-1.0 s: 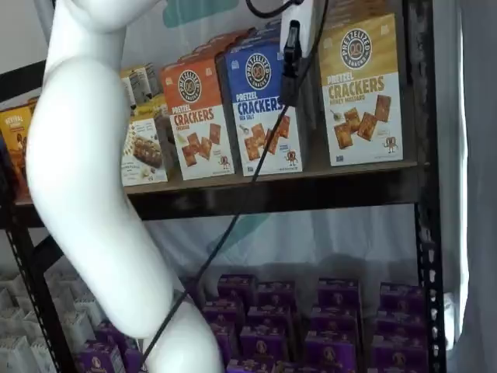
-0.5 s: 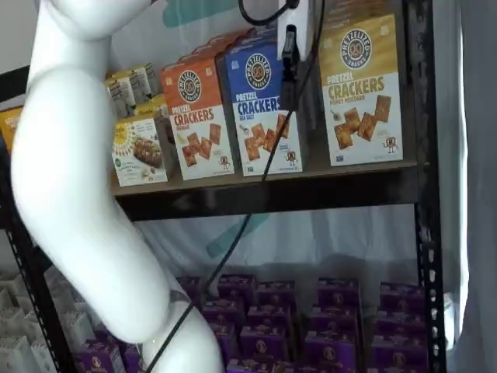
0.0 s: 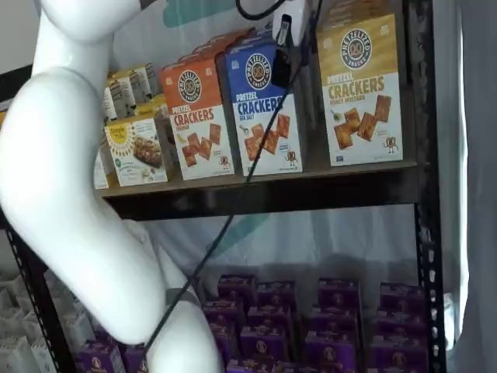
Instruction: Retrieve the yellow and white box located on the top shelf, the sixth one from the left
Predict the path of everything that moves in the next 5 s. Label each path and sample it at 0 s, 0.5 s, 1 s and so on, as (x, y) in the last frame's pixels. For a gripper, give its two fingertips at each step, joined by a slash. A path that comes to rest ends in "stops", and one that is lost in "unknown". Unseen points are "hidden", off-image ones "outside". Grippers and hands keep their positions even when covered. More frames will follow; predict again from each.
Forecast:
white gripper with black fingers: (280, 85)/(304, 67) (288, 58)/(306, 64) (301, 50)/(307, 64) (314, 51)/(317, 60) (323, 57)/(327, 61) (327, 60)/(331, 62) (330, 60)/(333, 62) stops

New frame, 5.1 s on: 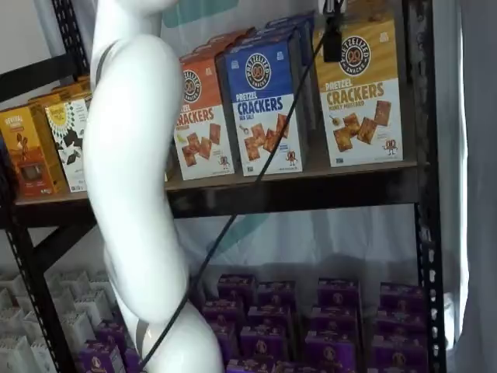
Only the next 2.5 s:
yellow and white pretzel crackers box: (360, 93) (360, 93) (360, 93) (354, 97) (344, 105) (334, 113)
white gripper with black fingers: (332, 61)/(335, 61) (333, 59)/(336, 59) (333, 57)/(336, 57) (326, 60)/(329, 60) (313, 68)/(318, 66) (301, 75)/(307, 72)

